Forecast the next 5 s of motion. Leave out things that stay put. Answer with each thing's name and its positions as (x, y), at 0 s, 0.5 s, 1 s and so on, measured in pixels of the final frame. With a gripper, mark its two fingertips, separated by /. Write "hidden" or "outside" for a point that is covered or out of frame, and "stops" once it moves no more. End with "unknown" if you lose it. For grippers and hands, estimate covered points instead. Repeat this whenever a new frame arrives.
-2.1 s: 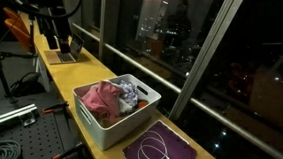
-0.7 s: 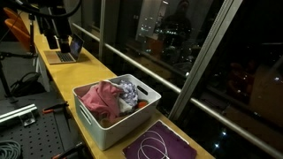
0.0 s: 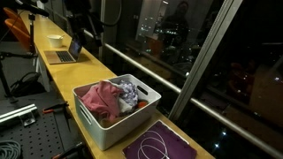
pink garment: (102, 100) (102, 100) (102, 102) (103, 104) (104, 102) (106, 85) (108, 49) (102, 17) (92, 8) (84, 15) (84, 48)
white garment: (118, 102) (118, 102) (118, 104) (117, 105) (114, 105) (111, 93) (108, 67) (98, 38) (87, 28) (79, 37) (80, 65)
lilac patterned garment: (128, 93) (128, 93) (128, 94) (129, 95) (130, 94) (130, 89) (129, 77) (115, 54) (101, 46) (93, 52) (97, 70)
gripper: (99, 47)/(85, 45) (114, 71)/(102, 67) (117, 97)/(106, 90) (117, 111)/(110, 105) (117, 105)/(115, 103) (123, 86)/(123, 85) (126, 47)/(125, 47) (109, 9)/(108, 8) outside (89, 9)/(88, 9) (93, 15)/(84, 13)

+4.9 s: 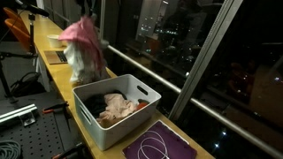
pink garment: (84, 38) (82, 77) (82, 79) stops
white garment: (81, 61) (77, 77) stops
lilac patterned garment: (96, 69) (101, 75) (101, 75) (101, 75) (101, 75) (101, 75) hidden hidden (101, 75) stops
peach garment: (116, 110) (116, 110) (116, 110) (115, 110) (114, 111) (113, 113) (112, 114) (111, 107) (114, 83) (112, 44) (91, 38)
brown plush animal: (111, 123) (111, 123) (111, 123) (111, 123) (111, 123) (111, 123) (108, 125) stops
gripper: (91, 15)/(85, 14) (105, 20)/(92, 17) (131, 54)/(117, 51) (136, 95)/(123, 90) (130, 116)/(119, 110) (127, 118)/(119, 112) (122, 118)/(121, 117) (120, 108)/(120, 108) (126, 76)/(126, 76) (122, 30)/(122, 30) (97, 22)/(97, 22)

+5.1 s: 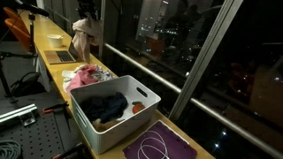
peach garment: (86, 36) (89, 56) (92, 74) stops
navy garment: (104, 107) (104, 107) (104, 107) (104, 107) (105, 108) (105, 109) (105, 109) (114, 101) (104, 78) (90, 50) (79, 30)
gripper: (94, 26)/(94, 26) (97, 36)/(92, 36) (113, 58)/(101, 56) (119, 95)/(106, 89) (119, 109)/(108, 103) (116, 117)/(107, 111) (116, 111)/(113, 109) (128, 94)/(126, 93) (130, 53)/(128, 53) (106, 16)/(104, 17) outside

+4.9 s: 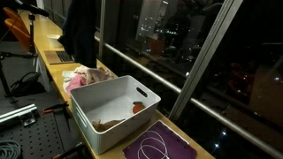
navy garment: (80, 30) (78, 31) (85, 43) (90, 65) (92, 72) stops
plush carrot: (138, 108) (138, 108) (138, 108) (138, 108) (138, 108) (138, 108) (138, 108) (138, 108) (135, 110) (130, 105) (126, 96)
gripper: outside outside (91, 13)/(89, 14) (99, 18)/(92, 21) (114, 38)/(100, 40) (129, 70)/(115, 70) (146, 92)/(132, 90) (155, 103)/(142, 100) (145, 114)/(133, 108) (131, 120)/(122, 115) (126, 109)/(123, 107)

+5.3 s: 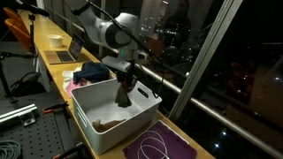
plush carrot: (124, 92) (116, 52) (108, 52) (105, 56) (105, 66) hidden hidden hidden hidden hidden hidden
brown plush animal: (107, 126) (107, 126) (107, 126) (107, 126) (107, 126) (107, 126) (107, 126) (107, 126) (107, 127) (107, 124) (113, 96)
gripper: (127, 92)/(125, 91) (120, 53)/(117, 52) (108, 45)/(105, 45) (108, 56)/(102, 55) (112, 62)/(100, 60) (115, 74)/(103, 71) (117, 106)/(105, 98) (113, 125)/(101, 116) (115, 132)/(103, 124) (112, 127)/(106, 124) (116, 98)/(114, 97)

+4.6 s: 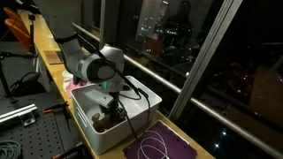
brown plush animal: (107, 122) (113, 89) (102, 52) (102, 58) (100, 68) (97, 79) stops
gripper: (112, 124)/(108, 121) (117, 90)/(114, 89) (108, 52)/(105, 52) (105, 48)/(101, 49) (110, 51)/(98, 51) (113, 51)/(99, 51) (113, 51)/(99, 51) (113, 51)/(99, 51) (106, 49)/(93, 48) (93, 51)/(82, 51) (95, 66)/(85, 65)

